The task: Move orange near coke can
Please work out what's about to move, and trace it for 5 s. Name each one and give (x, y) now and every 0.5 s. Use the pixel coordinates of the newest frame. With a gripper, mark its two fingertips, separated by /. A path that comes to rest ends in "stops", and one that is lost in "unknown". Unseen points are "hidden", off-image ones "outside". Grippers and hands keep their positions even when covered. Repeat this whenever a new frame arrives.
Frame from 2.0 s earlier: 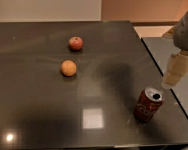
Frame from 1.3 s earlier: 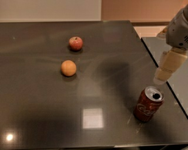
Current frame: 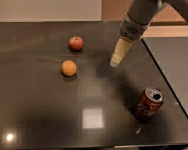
orange: (69, 68) (69, 68) (69, 68) (69, 68) (69, 68) (69, 68) (69, 68) (69, 68) (69, 69) (83, 65) (96, 62)
robot gripper: (114, 65)/(122, 32) (103, 69)/(111, 36) (92, 72)/(100, 40) (84, 73)/(91, 41) (76, 72)/(84, 42) (72, 76)/(79, 46) (69, 79)/(75, 49) (67, 79)/(72, 54) (68, 75)/(70, 62) (82, 72)/(83, 58) (96, 70)/(97, 54)

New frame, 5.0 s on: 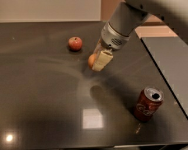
orange: (96, 62) (114, 64) (126, 67) (134, 71) (141, 76) (147, 80) (149, 85) (148, 88) (146, 90) (146, 90) (148, 91)
robot gripper: (96, 70)/(97, 54) (114, 72)/(112, 56) (127, 75)/(123, 59) (137, 79)/(130, 63) (145, 83)/(136, 67) (153, 88)/(141, 71) (157, 92)/(142, 76) (157, 96)/(141, 80) (156, 96)/(139, 81) (157, 98)/(138, 79) (162, 104)/(137, 74)

